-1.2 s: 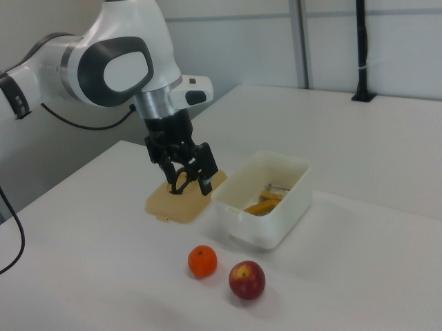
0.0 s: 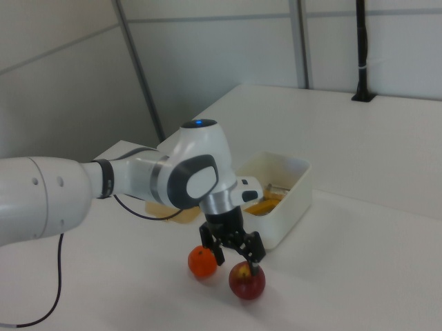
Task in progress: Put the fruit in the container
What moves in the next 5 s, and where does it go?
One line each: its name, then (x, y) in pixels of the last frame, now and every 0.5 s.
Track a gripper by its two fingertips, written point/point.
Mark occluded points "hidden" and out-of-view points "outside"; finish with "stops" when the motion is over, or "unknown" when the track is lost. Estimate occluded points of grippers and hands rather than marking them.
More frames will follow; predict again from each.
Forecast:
red apple: (247, 280) (249, 273) (252, 267) (253, 232) (253, 189) (260, 202) (263, 215) stops
orange: (202, 261) (202, 261) (202, 261) (202, 261) (202, 261) (202, 261) (202, 261) (202, 261) (204, 258) (207, 248) (215, 222)
gripper: (255, 273)/(224, 265) (265, 286)/(233, 277) (269, 278)/(240, 271) (270, 211)/(243, 200) (267, 182)/(244, 171) (264, 189)/(238, 179) (235, 225)/(205, 218) (215, 252)/(184, 247) (217, 262)/(186, 260) (218, 264)/(193, 262) (229, 219)/(203, 218)

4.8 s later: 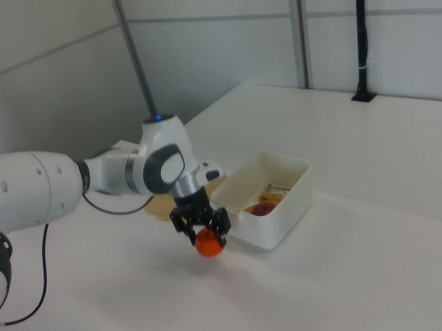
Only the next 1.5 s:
orange: (209, 241) (226, 186) (252, 185) (270, 185)
gripper: (223, 247)/(197, 246) (240, 191)/(215, 186) (262, 188)/(240, 177) (258, 195)/(235, 183)

